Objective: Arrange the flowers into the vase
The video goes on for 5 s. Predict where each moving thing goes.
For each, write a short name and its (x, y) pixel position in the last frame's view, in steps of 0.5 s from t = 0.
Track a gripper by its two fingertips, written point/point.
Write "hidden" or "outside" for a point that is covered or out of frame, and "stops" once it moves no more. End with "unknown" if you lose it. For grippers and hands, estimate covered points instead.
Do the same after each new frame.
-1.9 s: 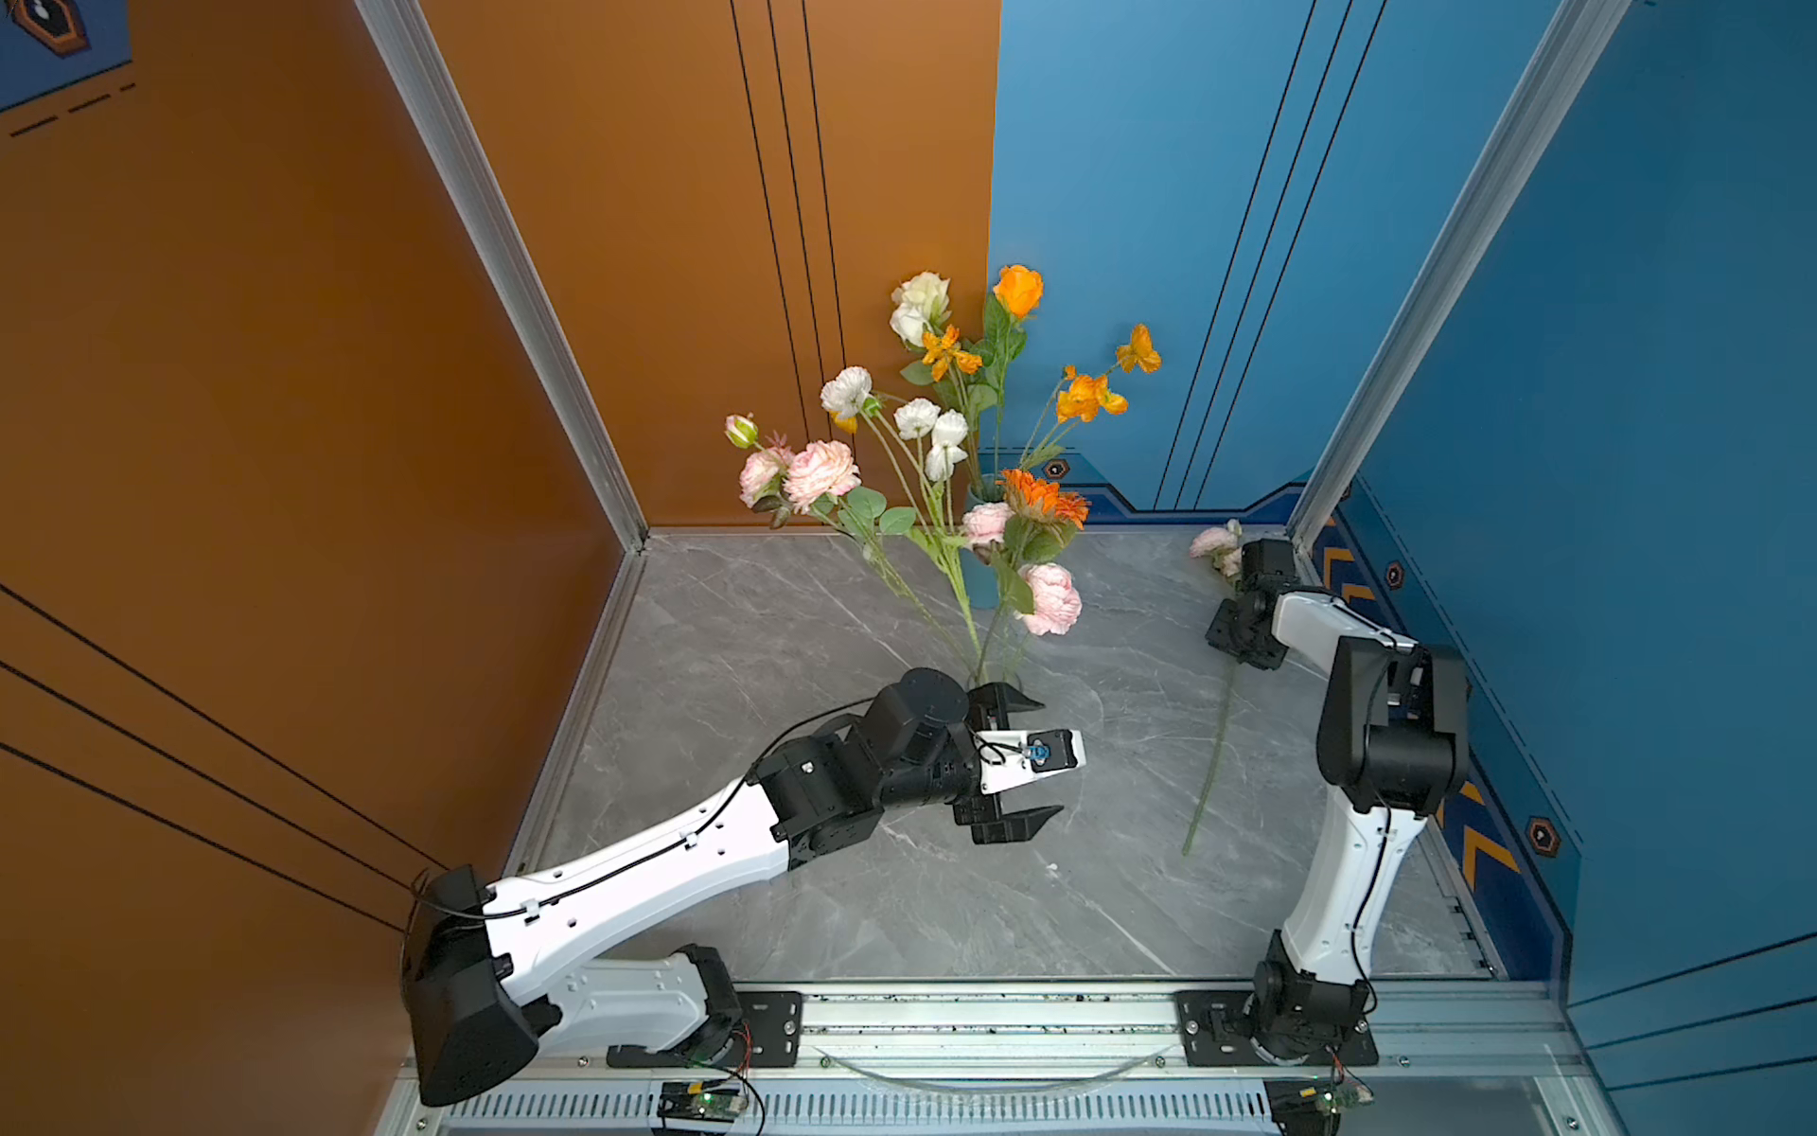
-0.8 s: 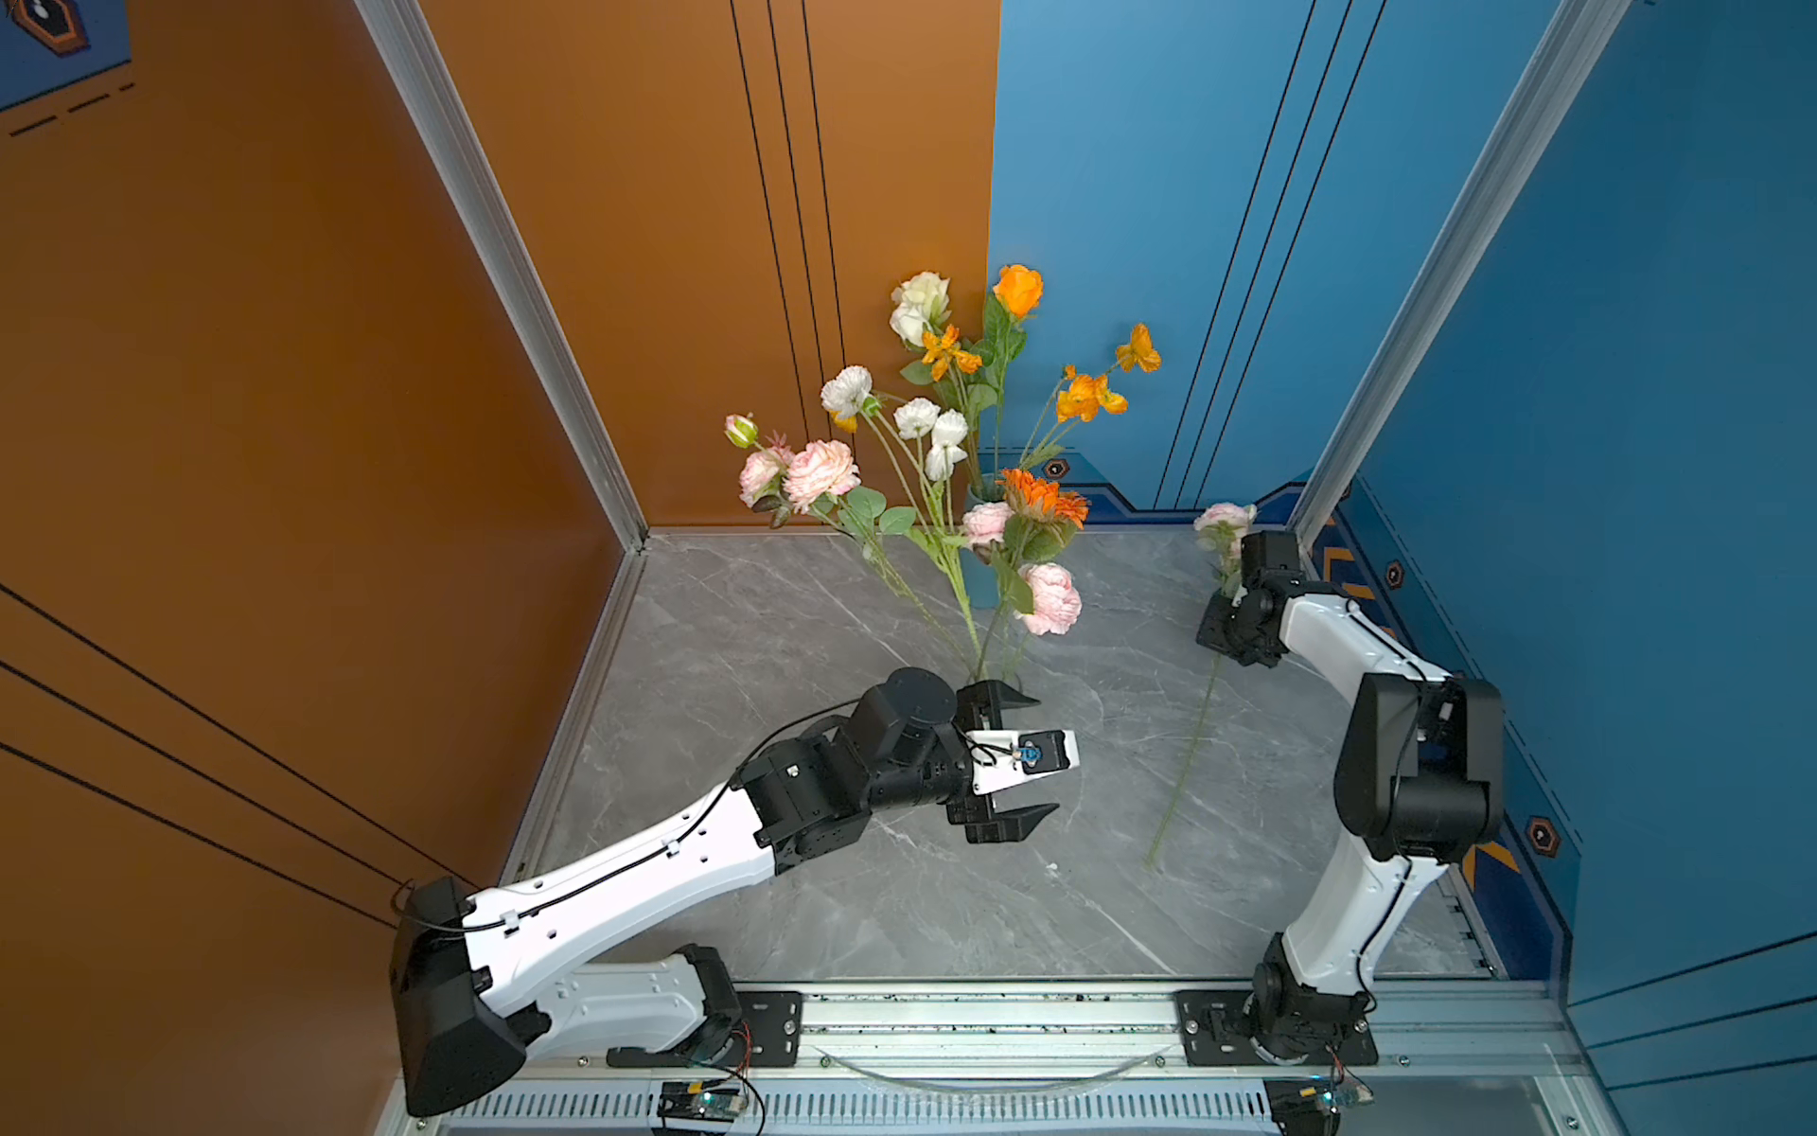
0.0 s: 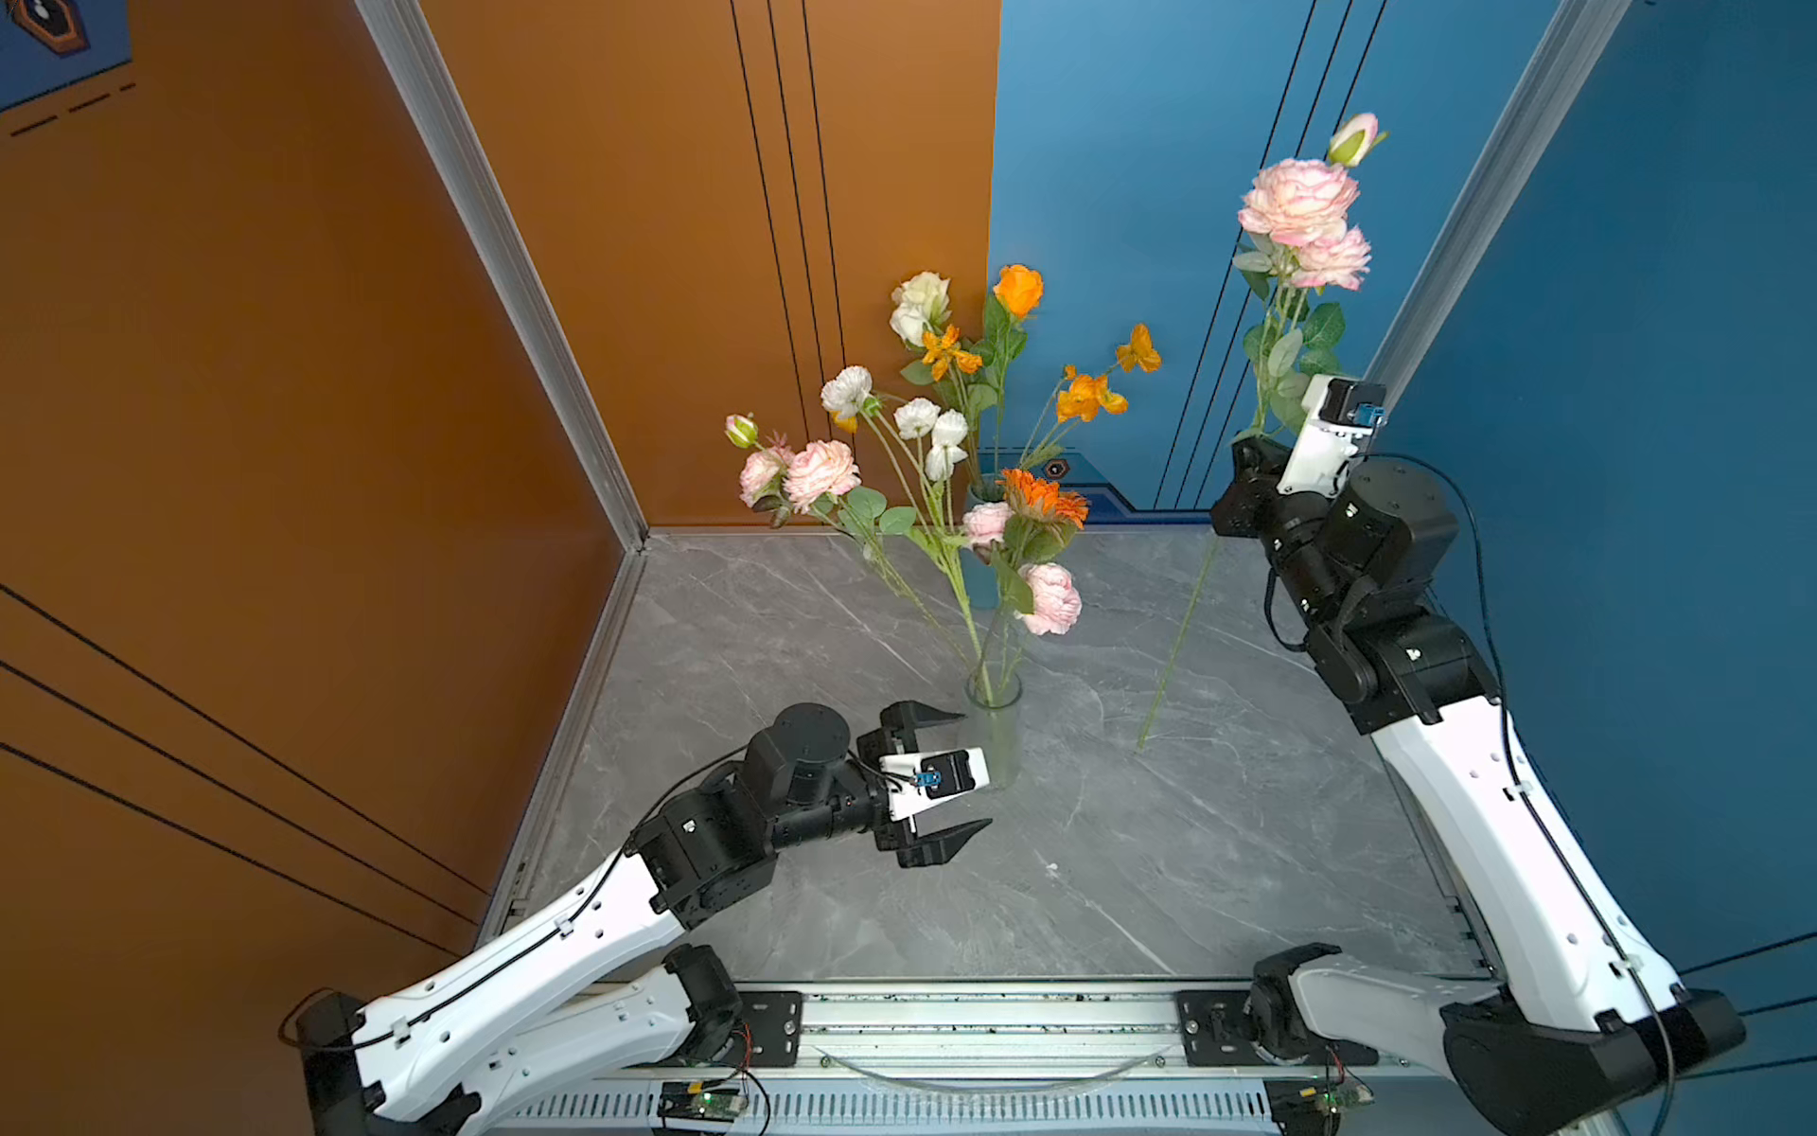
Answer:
long-stemmed pink peony spray: (1278, 327) (1292, 241) (1292, 241) (1239, 298) (1087, 395) (931, 497) (924, 549) (902, 564) (863, 558) stops
robot's left gripper: (963, 719)/(987, 816) (973, 731)/(997, 824) (951, 705)/(987, 790) (936, 682)/(978, 763) (933, 680)/(976, 759) (928, 676)/(972, 755) (924, 674)/(969, 753) (924, 674)/(969, 753) (924, 674)/(969, 753) (893, 716)/(947, 790) (899, 744)/(957, 801)
robot's right gripper: (1241, 438)/(1246, 438) (1223, 370)/(1228, 369) (1187, 366)/(1192, 365) (1115, 415)/(1120, 413) (1035, 466)/(1039, 463) (954, 541)/(957, 537) (946, 607)/(949, 603) (942, 617)/(966, 595) (965, 641)/(1010, 597) (1045, 688)/(1117, 635) (1062, 774)/(1128, 733)

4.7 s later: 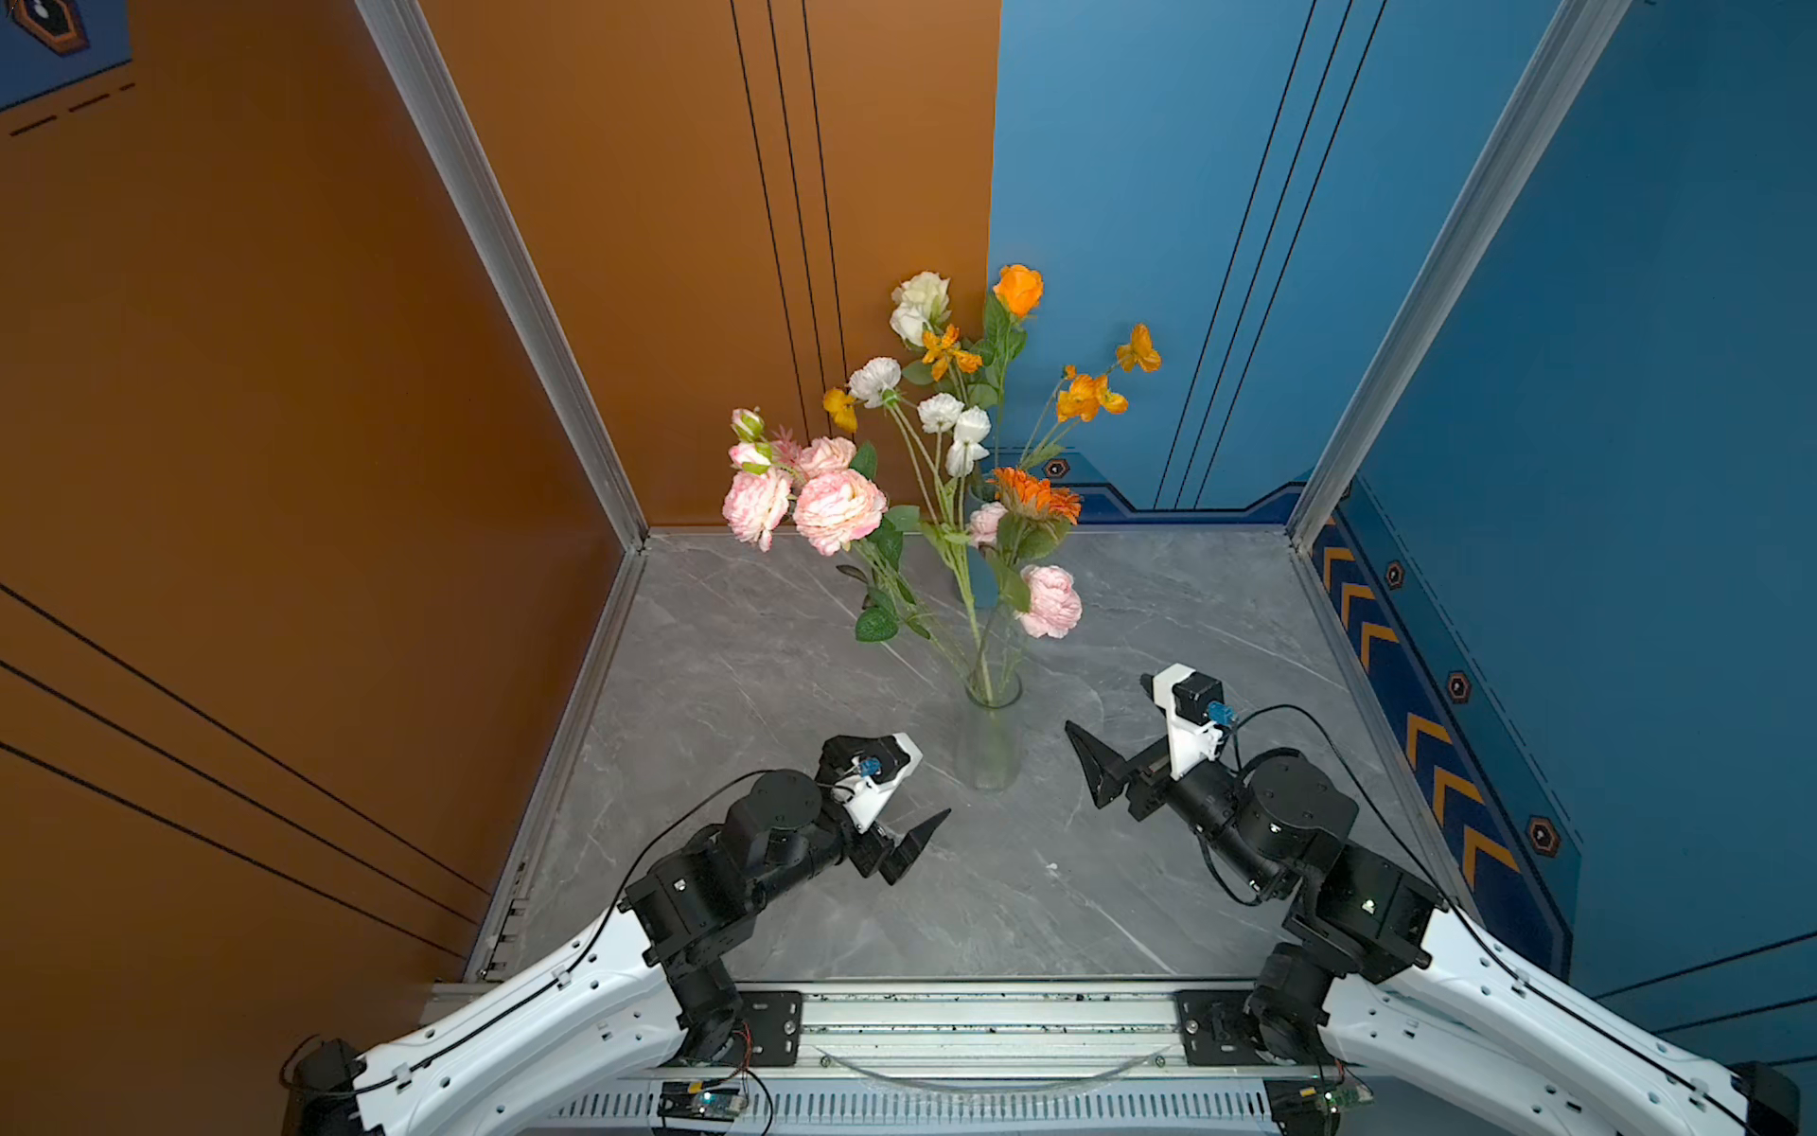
long-stemmed pink peony spray: (855, 559) (853, 559) (852, 559) (853, 559) (854, 559) (849, 554) (846, 535) (925, 497) (1021, 453) (1042, 385) (917, 316)
clear glass vase: (991, 733) (991, 733) (991, 733) (992, 733) (994, 732) (994, 730) (984, 725) (1044, 682) (1115, 636) (1096, 628) (979, 600)
pink, white and orange flower bunch: (926, 520) (923, 520) (921, 520) (921, 520) (922, 519) (917, 514) (917, 507) (1025, 466) (1145, 425) (1146, 406) (1052, 348)
robot's left gripper: (892, 744)/(946, 812) (918, 727)/(976, 782) (946, 679)/(1005, 726) (974, 662)/(1030, 710) (985, 665)/(1035, 710) (992, 660)/(1029, 694) (989, 659)/(1025, 693) (1029, 655)/(1063, 697) (1130, 572)/(1163, 613) (1138, 580)/(1168, 620) (959, 489)/(1001, 526)
robot's right gripper: (1067, 725)/(1139, 681) (1057, 787)/(1119, 742) (1048, 781)/(1109, 734) (1037, 776)/(1096, 726) (1038, 775)/(1097, 725) (1033, 776)/(1091, 726) (1024, 769)/(1081, 718) (1123, 686)/(1194, 670) (1168, 682)/(1237, 675) (1162, 686)/(1227, 674) (1144, 676)/(1205, 662)

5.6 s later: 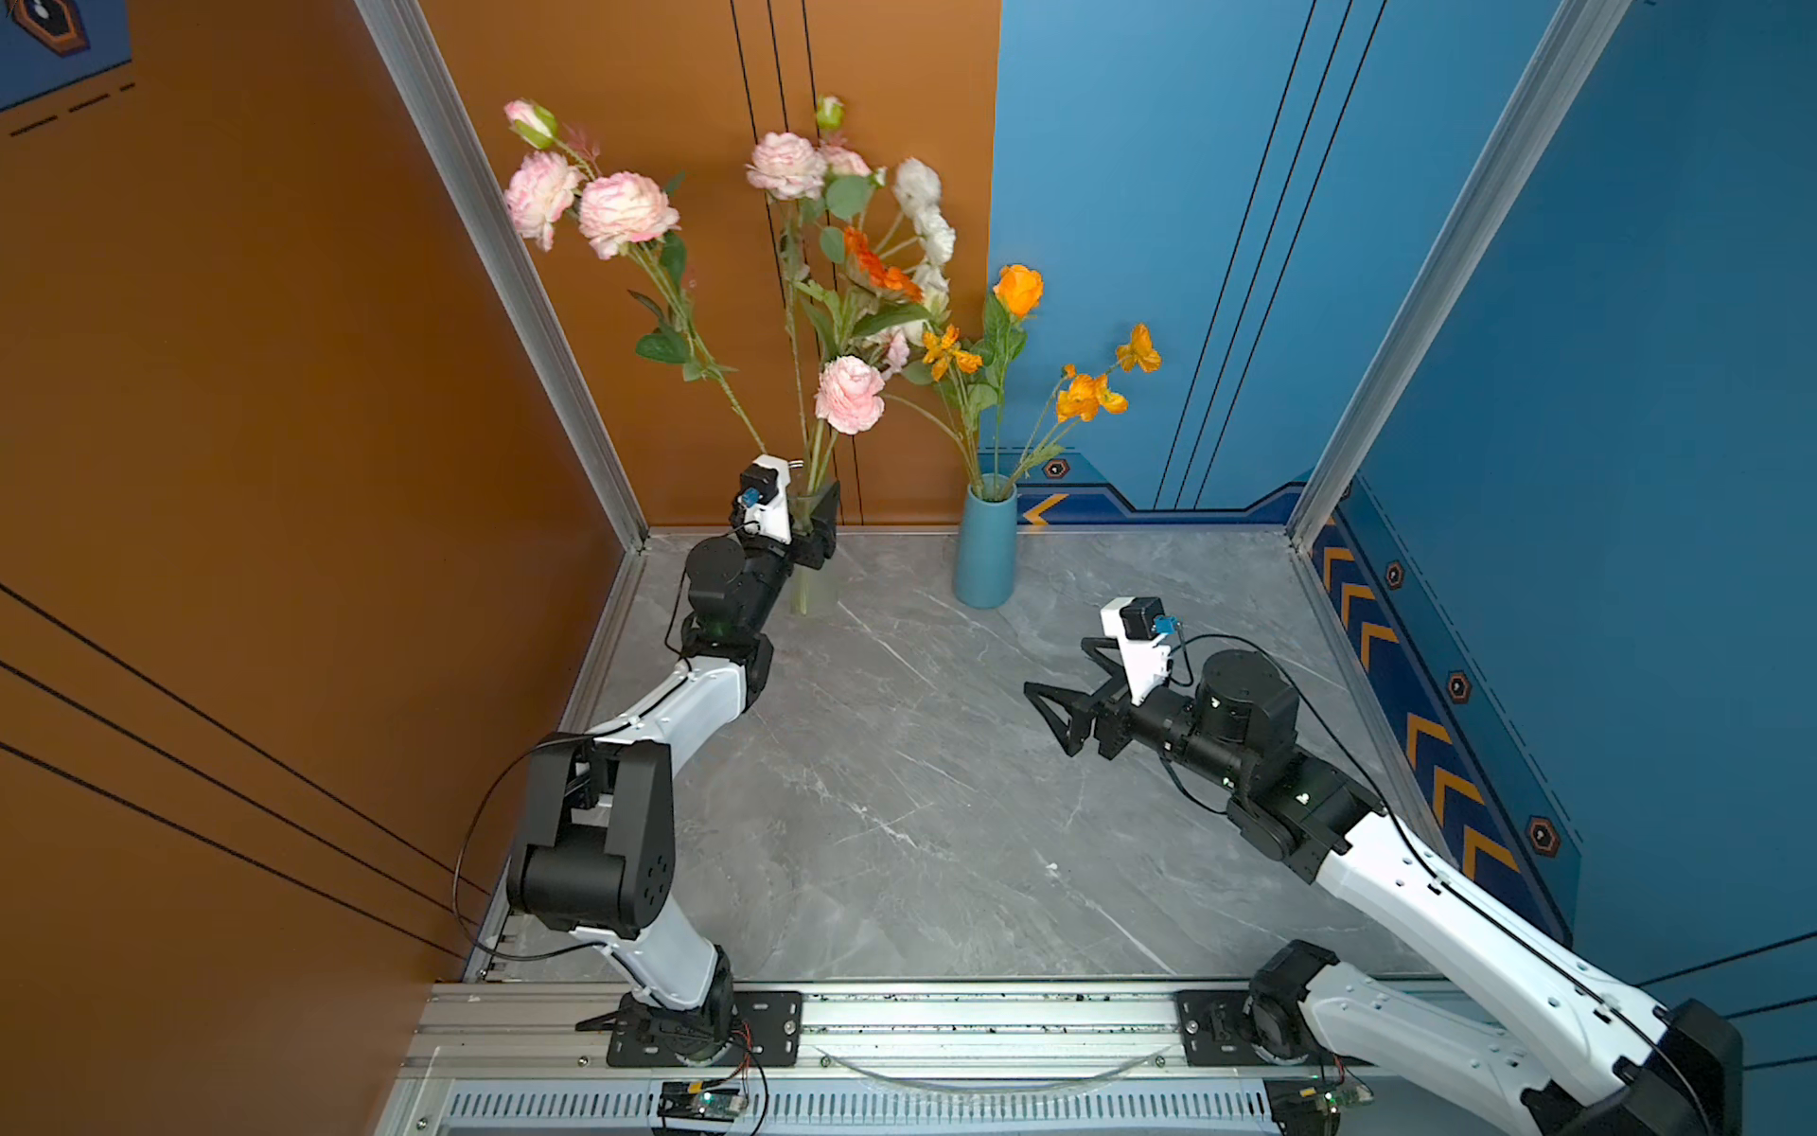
long-stemmed pink peony spray: (644, 284) (607, 386) (613, 410) (631, 415) (640, 417) (635, 423) stops
pink, white and orange flower bunch: (852, 293) (724, 364) (703, 382) stops
robot's left gripper: (784, 468)/(834, 482) (754, 489)/(802, 495) (770, 491)/(815, 499) (779, 496)/(821, 504) (777, 496)/(820, 503) (767, 488)/(825, 499) (770, 501)/(832, 513) (760, 540)/(824, 551) (718, 633)/(797, 626) (676, 709)/(748, 697) (702, 695)/(773, 689)
robot's right gripper: (1027, 686)/(1082, 645) (1018, 683)/(1073, 643) (985, 676)/(1037, 637) (963, 669)/(1011, 632) (963, 660)/(1009, 625) (963, 659)/(1010, 624) (964, 658)/(1011, 622) (977, 667)/(1023, 629) (1086, 680)/(1148, 675) (1206, 685)/(1278, 712) (1179, 688)/(1252, 697)

